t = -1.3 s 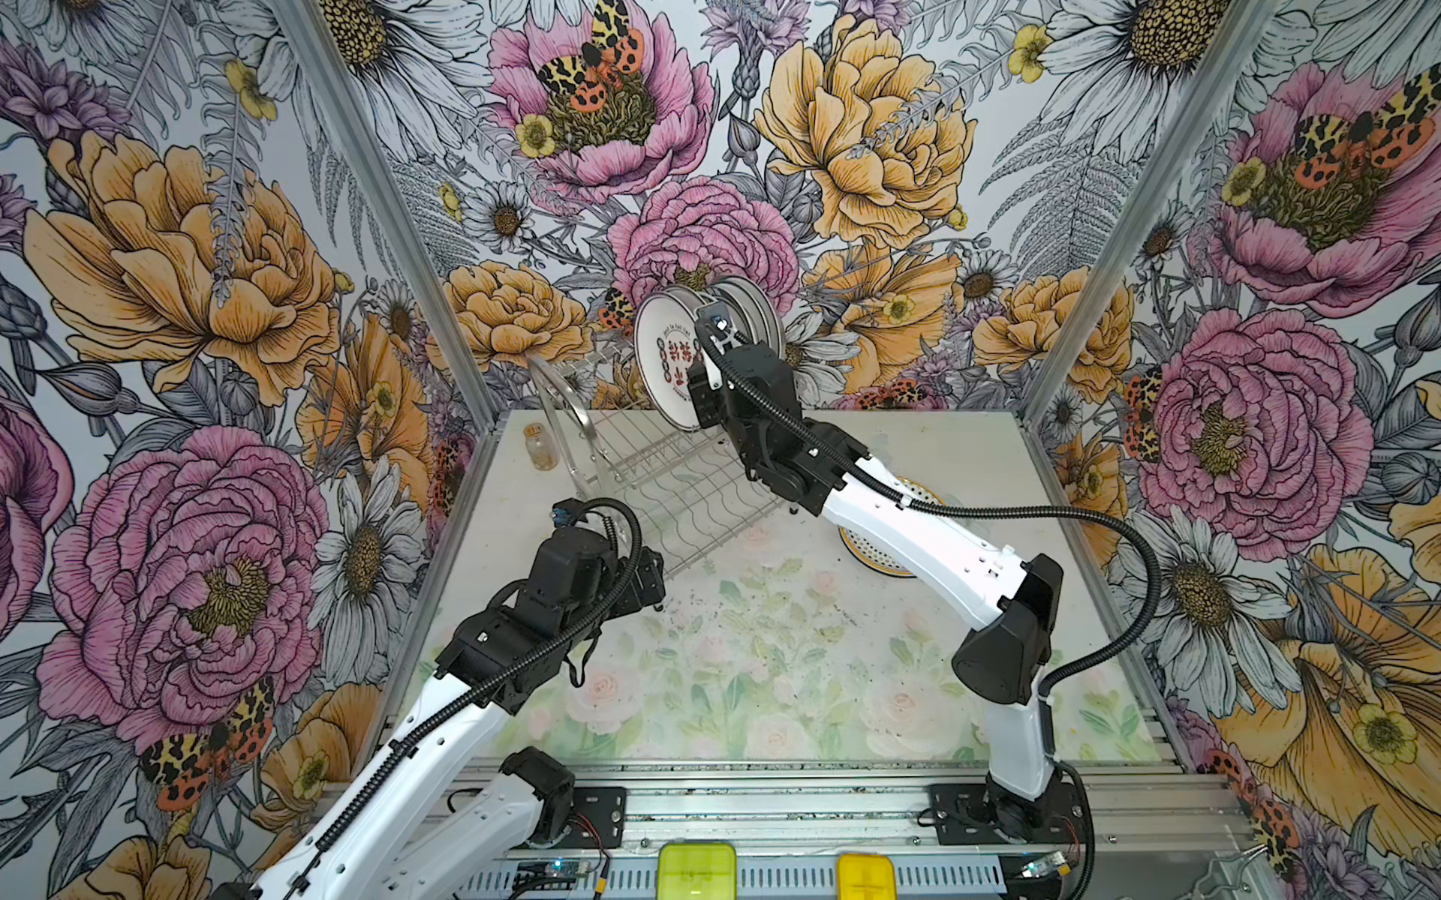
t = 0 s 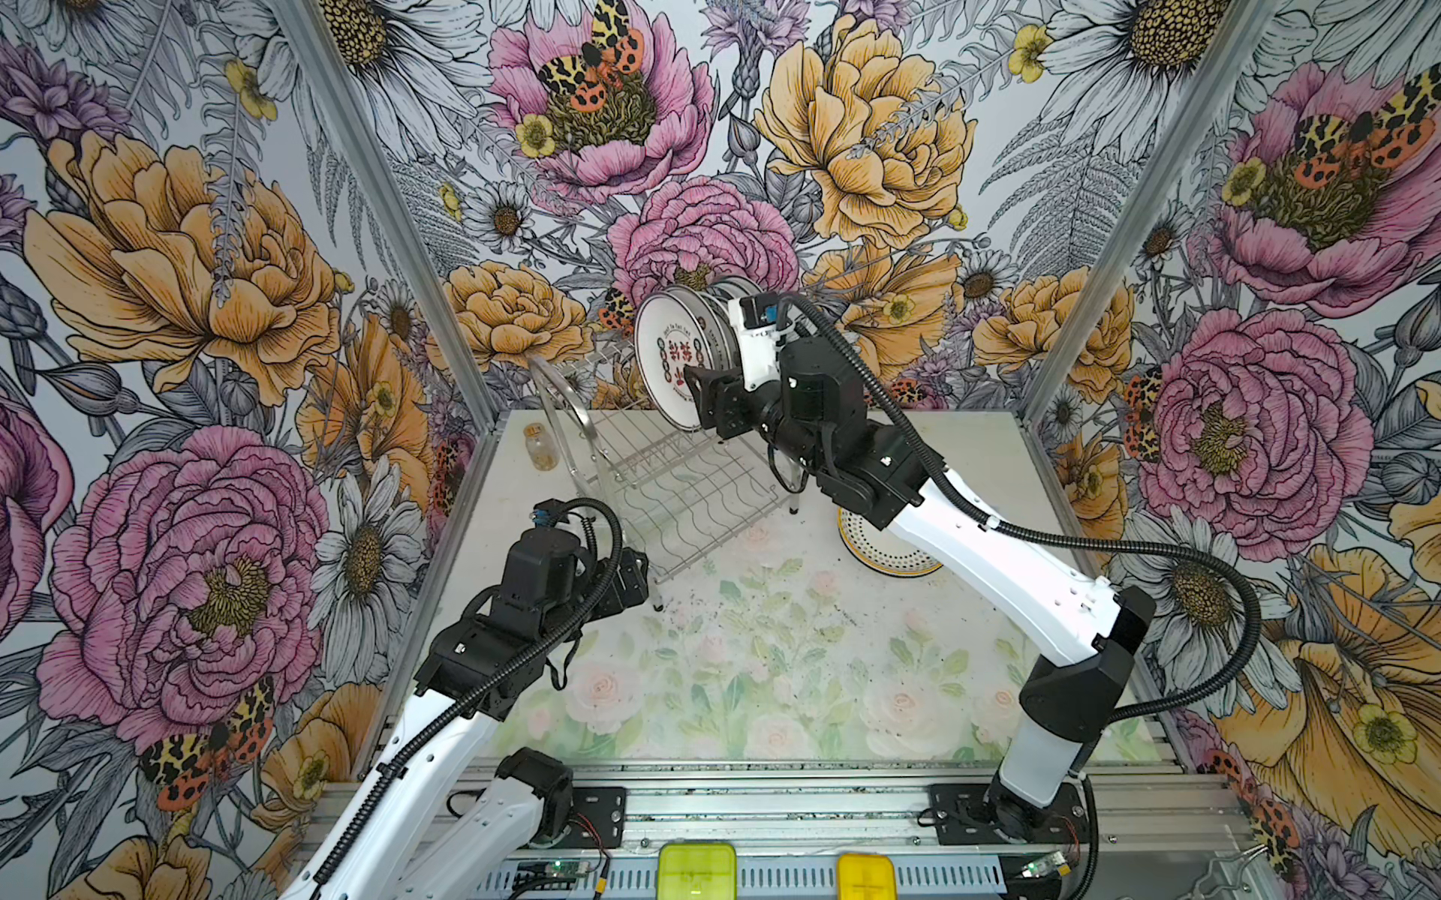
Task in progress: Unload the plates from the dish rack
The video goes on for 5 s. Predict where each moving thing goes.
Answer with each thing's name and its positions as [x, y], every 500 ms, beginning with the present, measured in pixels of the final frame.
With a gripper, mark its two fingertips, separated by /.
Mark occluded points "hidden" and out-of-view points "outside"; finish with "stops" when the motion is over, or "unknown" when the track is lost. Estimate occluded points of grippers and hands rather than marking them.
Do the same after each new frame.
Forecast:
white plate with red characters: [678, 360] [677, 362] [676, 363] [676, 365] [670, 363] [658, 358] [711, 355] [811, 361] [846, 458] [846, 514] [847, 527]
left gripper: [646, 556]/[644, 594] [645, 555]/[642, 593] [643, 554]/[641, 592] [642, 553]/[639, 592] [644, 551]/[642, 589] [647, 549]/[644, 587] [668, 557]/[662, 595] [696, 568]/[688, 606] [746, 573]/[736, 612] [789, 568]/[780, 602] [802, 549]/[789, 579]
right gripper: [684, 373]/[702, 367] [685, 377]/[701, 371] [686, 381]/[700, 374] [687, 385]/[698, 378] [681, 386]/[692, 379] [669, 386]/[680, 379] [738, 381]/[748, 379] [858, 374]/[867, 380] [891, 465]/[898, 474] [889, 524]/[896, 531] [884, 542]/[893, 549]

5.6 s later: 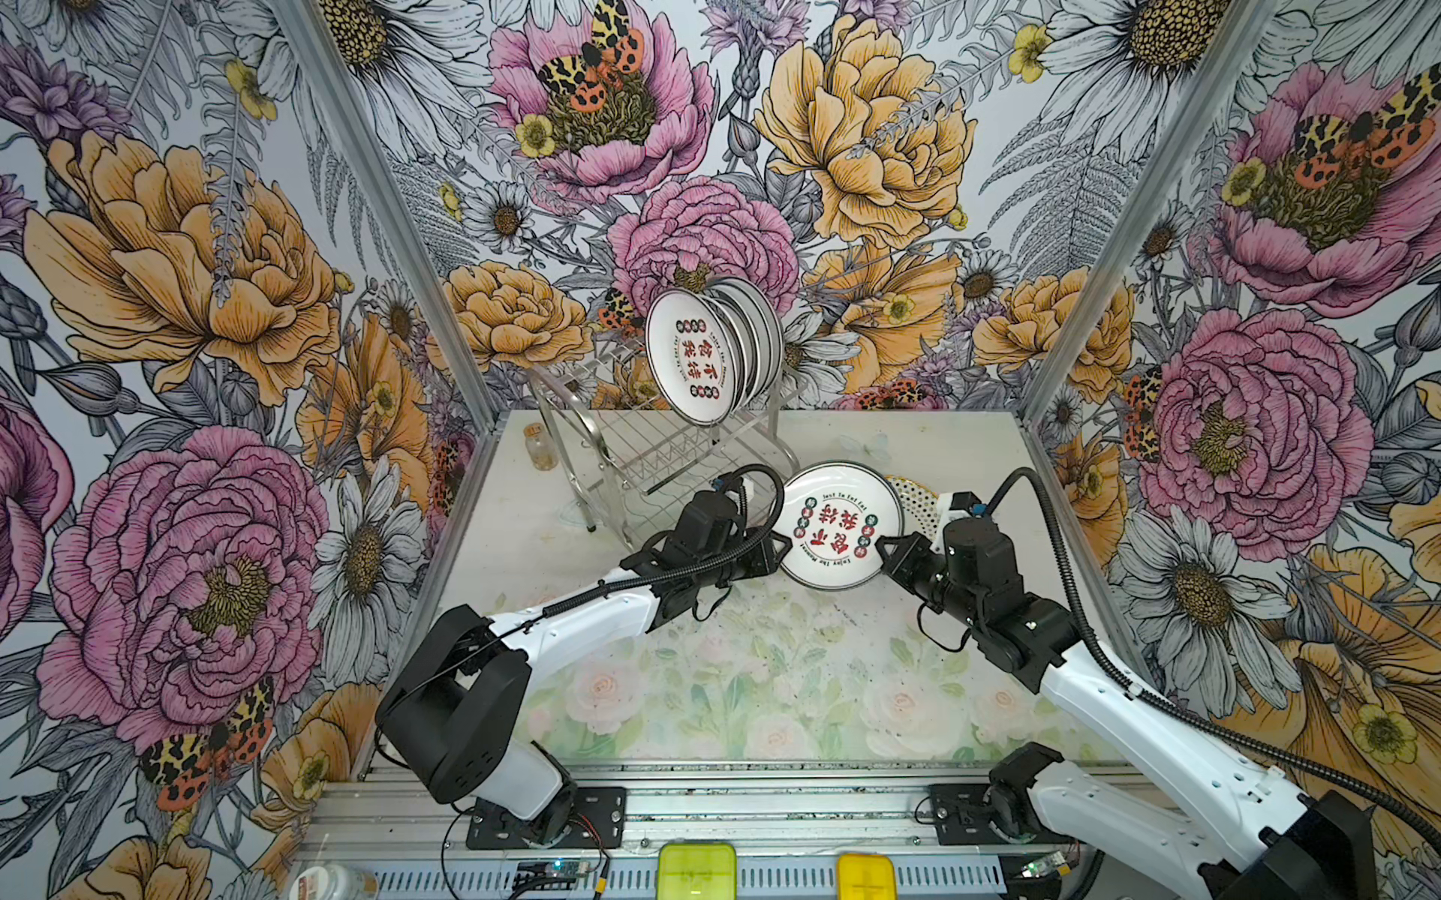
white plate with red characters: [838, 526] [833, 526] [840, 541] [842, 560] [834, 598] [827, 621] stops
left gripper: [793, 540]/[779, 567] [786, 538]/[775, 556] [790, 546]/[780, 561] [793, 559]/[785, 571] [787, 590]/[782, 601] [778, 612]/[774, 622] [777, 614]/[772, 623] [781, 610]/[777, 621] [781, 619]/[775, 630] [758, 602]/[752, 624] [741, 583]/[734, 619]
right gripper: [876, 542]/[885, 549] [871, 542]/[880, 549] [867, 558]/[883, 555] [872, 564]/[895, 555] [901, 566]/[925, 551] [918, 548]/[943, 531] [919, 522]/[943, 506] [919, 517]/[941, 504] [914, 517]/[937, 504] [842, 457]/[868, 453] [763, 398]/[788, 398]

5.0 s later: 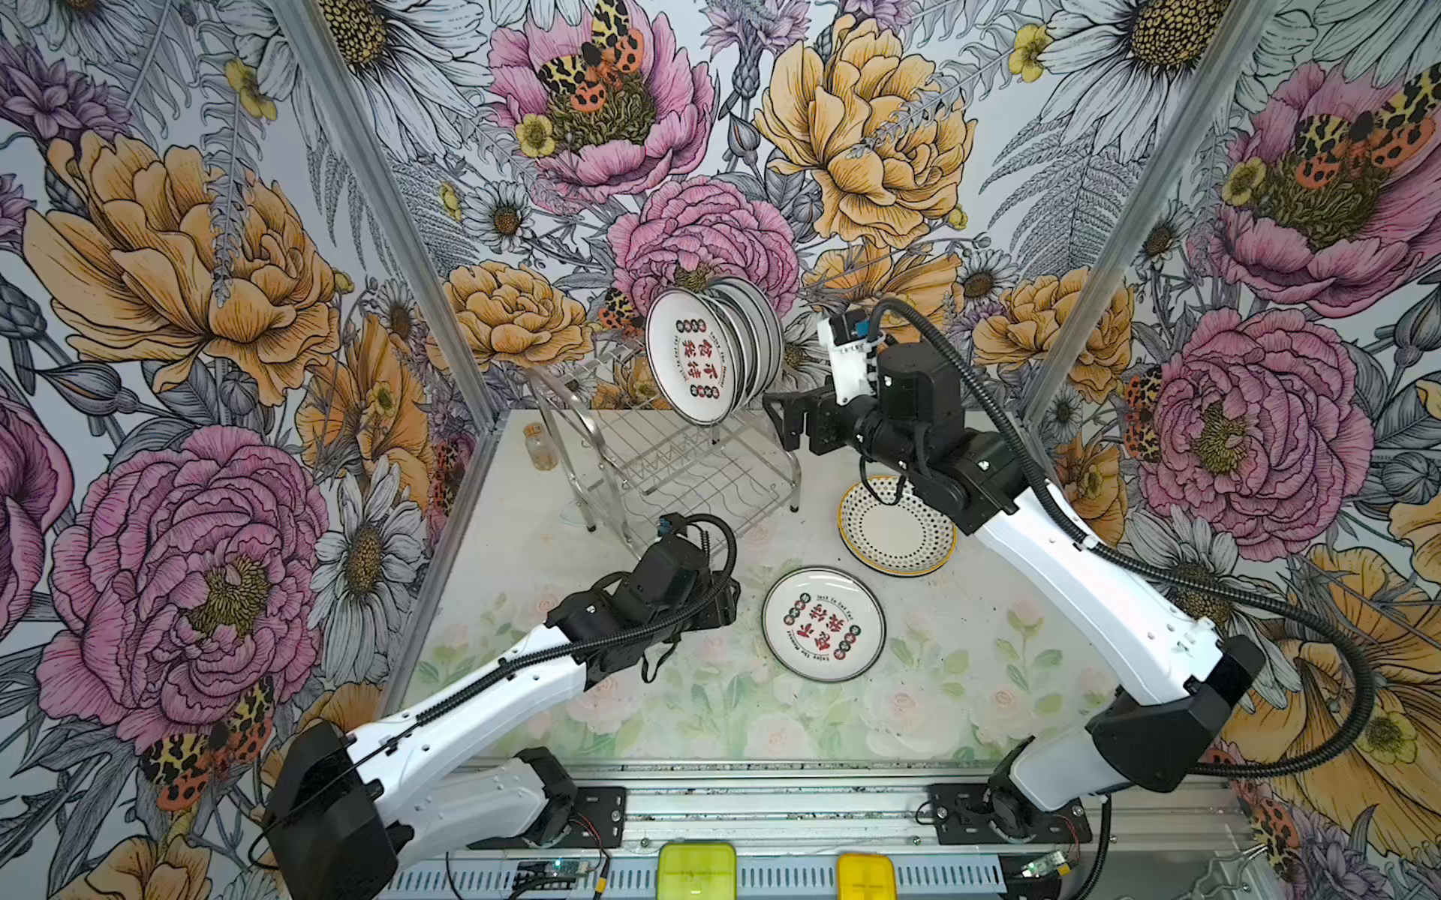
white plate with red characters: [694, 358] [694, 358] [694, 358] [691, 358] [691, 358] [682, 360] [660, 357] [652, 337] [770, 324] [920, 390] [891, 500]
left gripper: [741, 583]/[734, 619] [700, 578]/[691, 623] [662, 565]/[653, 610] [660, 562]/[651, 607] [657, 562]/[648, 605] [657, 558]/[648, 601] [657, 555]/[650, 597] [660, 553]/[653, 594] [687, 556]/[677, 597] [737, 559]/[723, 599] [777, 556]/[764, 595]
right gripper: [763, 398]/[788, 398] [705, 365]/[732, 367] [700, 346]/[725, 349] [698, 353]/[720, 353] [707, 360]/[718, 358] [696, 382]/[707, 376] [665, 385]/[676, 379] [657, 378]/[668, 371] [789, 374]/[801, 369] [953, 427]/[963, 425] [926, 522]/[933, 527]

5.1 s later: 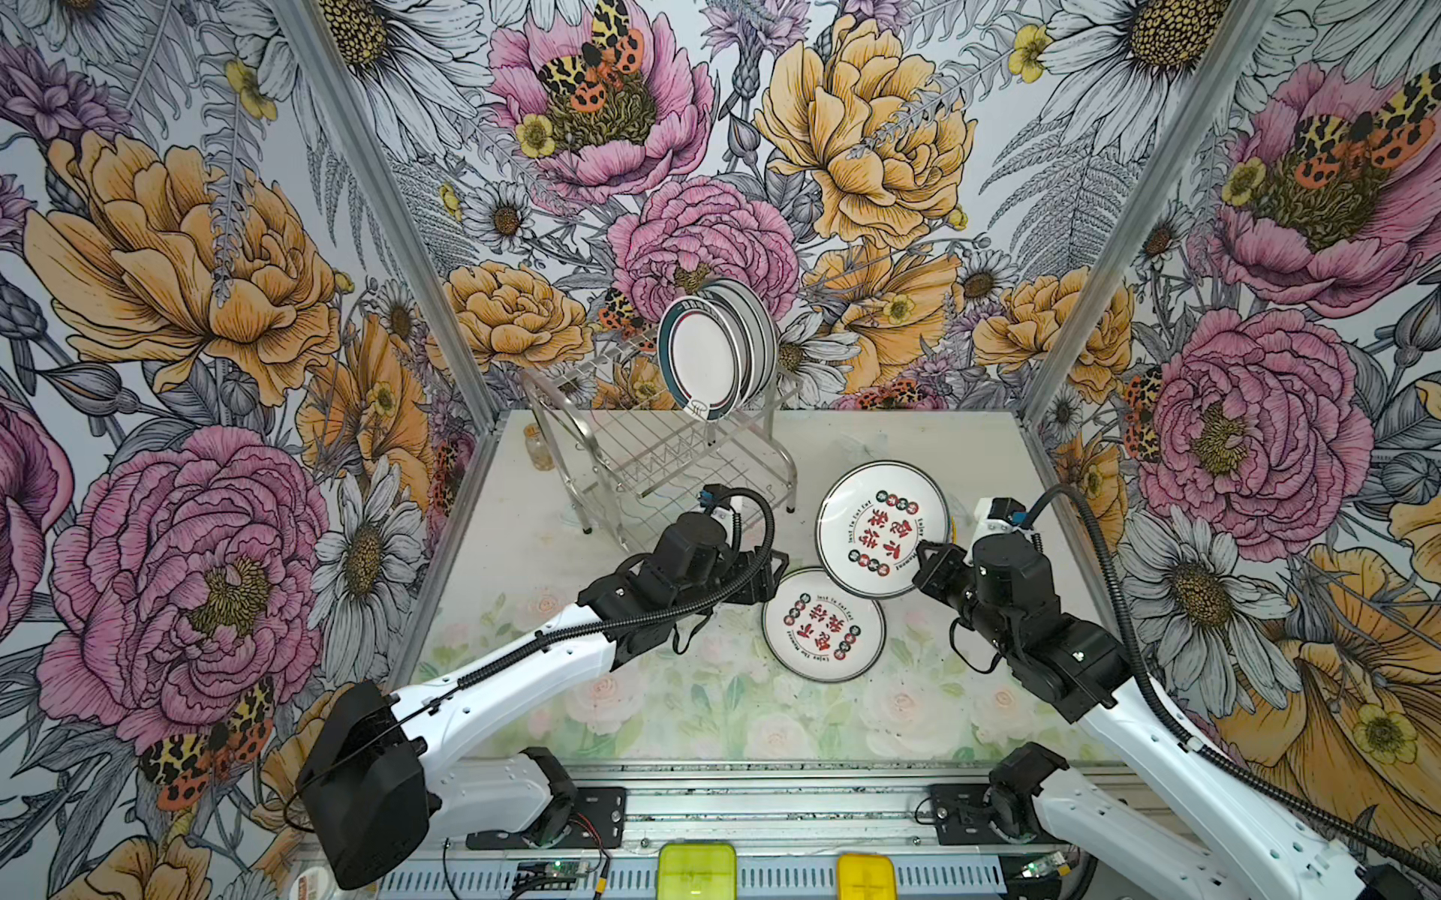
white plate with red characters: [883, 529] [859, 544] [847, 535] [840, 545] [831, 573] [814, 609] [820, 620] [830, 627] stops
left gripper: [788, 556]/[775, 594] [819, 563]/[803, 595] [804, 544]/[788, 576] [795, 552]/[782, 574] [785, 575]/[777, 591] [771, 602]/[766, 616] [779, 614]/[773, 626] [790, 621]/[783, 632] [777, 615]/[770, 631] [733, 572]/[728, 600] [700, 561]/[694, 597]
right gripper: [919, 547]/[925, 553] [893, 562]/[900, 569] [880, 553]/[887, 560] [869, 560]/[883, 560] [873, 568]/[893, 559] [900, 569]/[920, 549] [910, 560]/[925, 532] [901, 550]/[904, 519] [857, 514]/[857, 485] [785, 407]/[805, 401] [713, 355]/[740, 357]

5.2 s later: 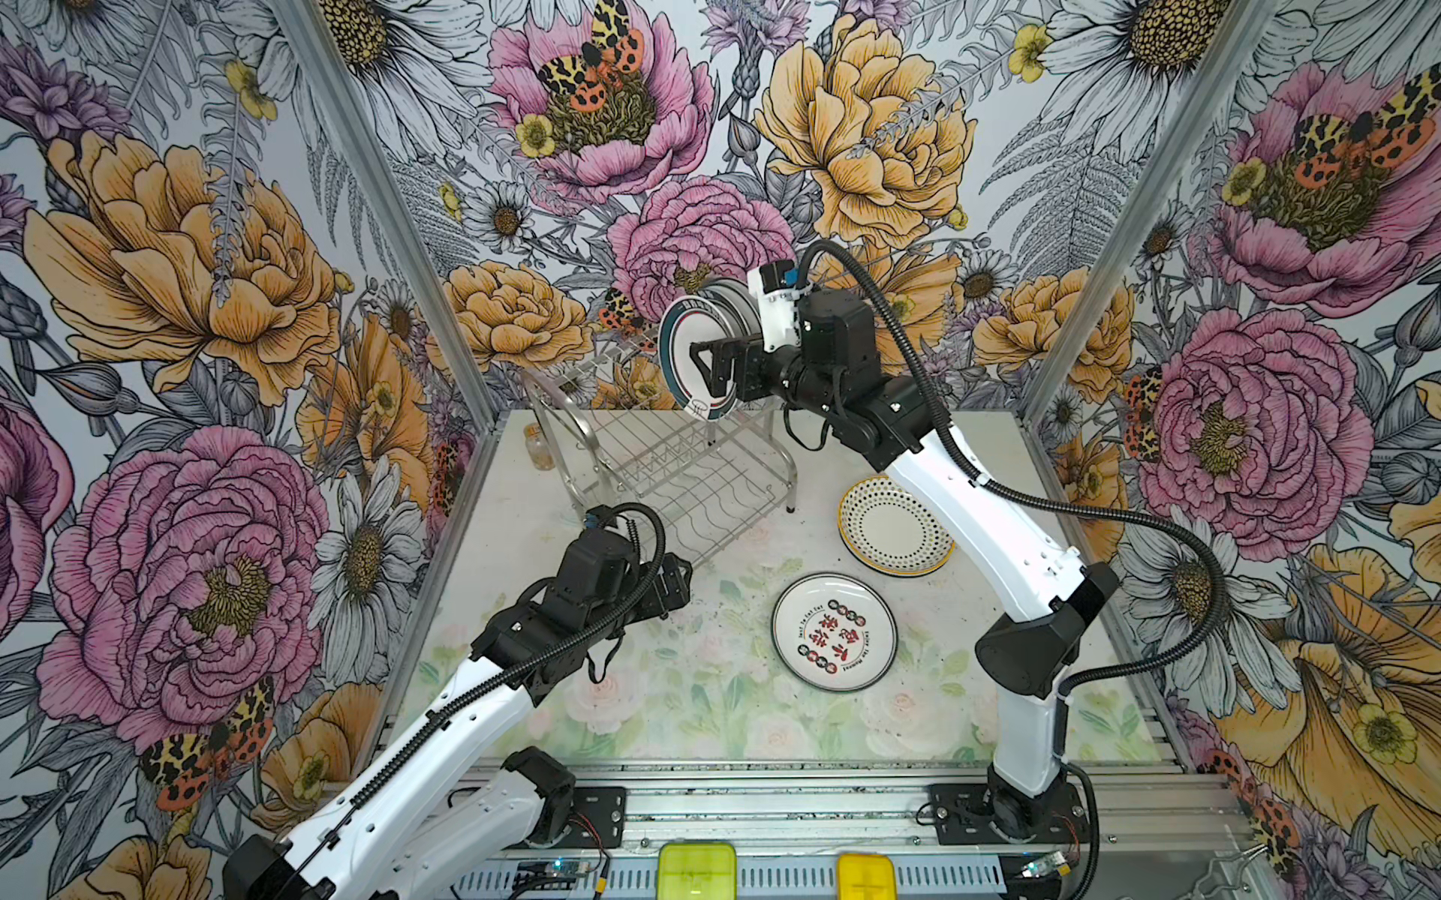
white plate with teal rim: [700, 355] [700, 355] [700, 356] [697, 358] [687, 362] [679, 363] [664, 344] [674, 311] [862, 342] [916, 486] [855, 534]
left gripper: [691, 562]/[684, 601] [684, 563]/[678, 601] [682, 564]/[676, 602] [676, 562]/[671, 601] [675, 563]/[669, 601] [673, 565]/[669, 601] [671, 565]/[666, 601] [669, 565]/[664, 601] [698, 576]/[694, 612] [734, 567]/[730, 603] [781, 562]/[773, 595]
right gripper: [689, 346]/[716, 349] [686, 343]/[710, 344] [687, 353]/[708, 352] [702, 358]/[713, 355] [695, 369]/[705, 363] [686, 382]/[697, 375] [669, 376]/[680, 369] [687, 356]/[698, 349] [880, 389]/[892, 385] [948, 500]/[957, 504] [890, 541]/[899, 547]

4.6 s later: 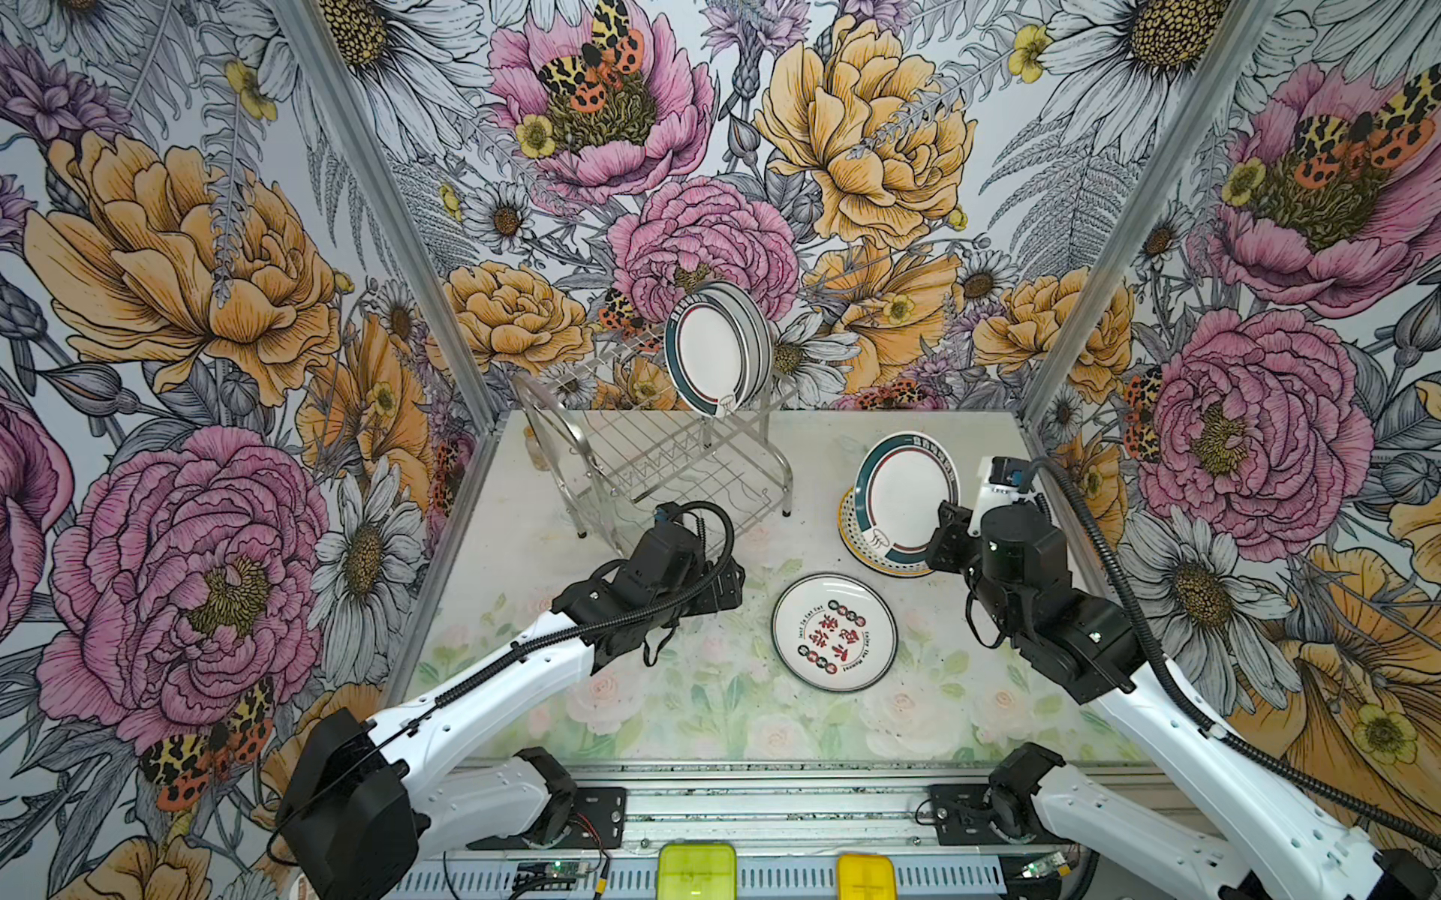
white plate with teal rim: [905, 500] [847, 539] [821, 545] [814, 541] [813, 543] [819, 548] [825, 554] [824, 570] [820, 607] [822, 620] [824, 628]
left gripper: [743, 567]/[739, 603] [786, 561]/[778, 594] [797, 553]/[784, 583] [780, 548]/[768, 569] [773, 548]/[763, 565] [777, 554]/[769, 568] [782, 559]/[776, 573] [779, 573]/[773, 584] [775, 603]/[768, 614] [778, 616]/[772, 627] [781, 623]/[775, 634]
right gripper: [939, 508]/[948, 513] [883, 546]/[892, 552] [853, 553]/[862, 558] [849, 548]/[858, 555] [846, 551]/[858, 552] [840, 558]/[862, 551] [838, 564]/[866, 553] [852, 561]/[881, 551] [883, 560]/[912, 553] [902, 535]/[930, 532] [914, 517]/[941, 517]

